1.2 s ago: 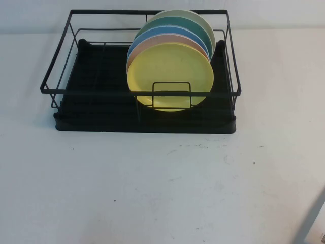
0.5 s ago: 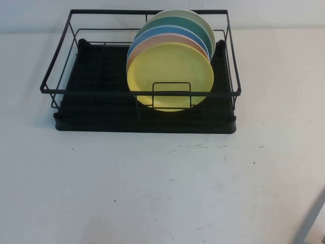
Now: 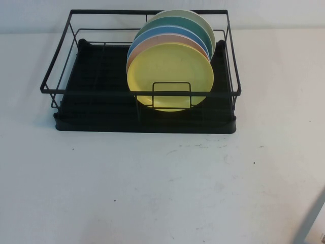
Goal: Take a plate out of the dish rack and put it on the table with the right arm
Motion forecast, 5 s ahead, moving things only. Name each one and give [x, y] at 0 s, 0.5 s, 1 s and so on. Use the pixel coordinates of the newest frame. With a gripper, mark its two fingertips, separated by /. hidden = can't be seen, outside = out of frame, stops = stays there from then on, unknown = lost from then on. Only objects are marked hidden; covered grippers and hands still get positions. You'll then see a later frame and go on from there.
robot's right gripper: outside outside outside [291, 91]/[291, 91] [209, 61]/[209, 61] [182, 57]/[188, 48] [179, 55]/[183, 46] [179, 44]/[183, 34] [181, 50]/[184, 40] [182, 53]/[186, 44] [183, 55]/[185, 51]

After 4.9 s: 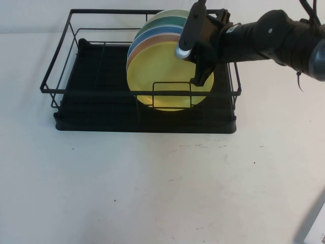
yellow plate: [170, 76] [174, 54] [193, 37] [201, 104] [179, 158] [170, 162] [170, 161] [168, 163] stops
robot's right gripper: [183, 55]/[186, 48] [184, 40]/[185, 35] outside [248, 94]/[253, 93] [207, 146]/[210, 147] [202, 156]/[205, 157] [202, 151]/[214, 155] [217, 150]/[222, 150] [263, 162]/[263, 162] [306, 145]/[306, 145] outside

